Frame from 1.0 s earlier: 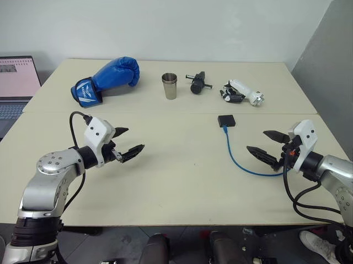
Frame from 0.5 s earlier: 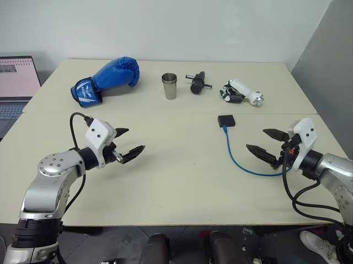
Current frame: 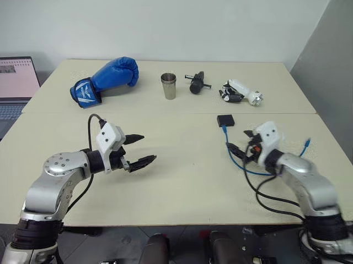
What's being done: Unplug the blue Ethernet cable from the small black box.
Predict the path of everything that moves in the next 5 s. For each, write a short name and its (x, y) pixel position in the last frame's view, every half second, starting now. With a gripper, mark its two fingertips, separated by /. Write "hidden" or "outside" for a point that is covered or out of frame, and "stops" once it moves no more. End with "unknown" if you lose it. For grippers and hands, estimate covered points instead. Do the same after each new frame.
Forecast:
small black box: (226, 120) (226, 120) (226, 120) (200, 120) (169, 134) (165, 138) (165, 139) (165, 141) stops
blue Ethernet cable: (264, 157) (264, 157) (264, 157) (258, 155) (246, 151) (244, 152) (244, 152) (243, 154) stops
left gripper: (145, 136)/(157, 156) (156, 136)/(165, 157) (153, 137)/(163, 158) (153, 131)/(164, 146) (162, 132)/(168, 141) (165, 134)/(169, 141) (165, 135)/(168, 141) (166, 138)/(168, 144) stops
right gripper: (244, 131)/(226, 144) (228, 128)/(213, 136) (228, 128)/(223, 130) (208, 129)/(206, 131) (184, 135)/(185, 141) (181, 137)/(182, 144) (180, 137)/(181, 144) (185, 140)/(182, 152) (185, 142)/(180, 156) (180, 140)/(175, 152) (178, 141)/(174, 152)

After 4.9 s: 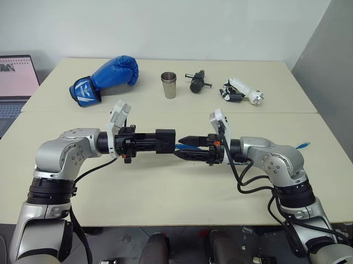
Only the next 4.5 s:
small black box: (165, 141) (166, 141) (161, 140) (156, 140) (157, 143) (148, 128) (129, 126) (123, 132) stops
blue Ethernet cable: (243, 155) (241, 157) (242, 160) (248, 151) (257, 145) (261, 146) stops
left gripper: (166, 139)/(168, 144) (166, 139)/(168, 144) (162, 137)/(163, 143) (158, 138)/(159, 143) (159, 140)/(160, 145) (149, 126)/(152, 130) (128, 124)/(132, 128) (120, 130)/(134, 136) (116, 131)/(133, 137) (107, 133)/(123, 148)
right gripper: (178, 141)/(173, 153) (178, 144)/(176, 149) (185, 147)/(184, 151) (205, 126)/(203, 129) (221, 109)/(215, 114) (213, 115)/(205, 130) (198, 126)/(192, 148) (196, 128)/(190, 152) (198, 129)/(191, 154) (223, 129)/(215, 153)

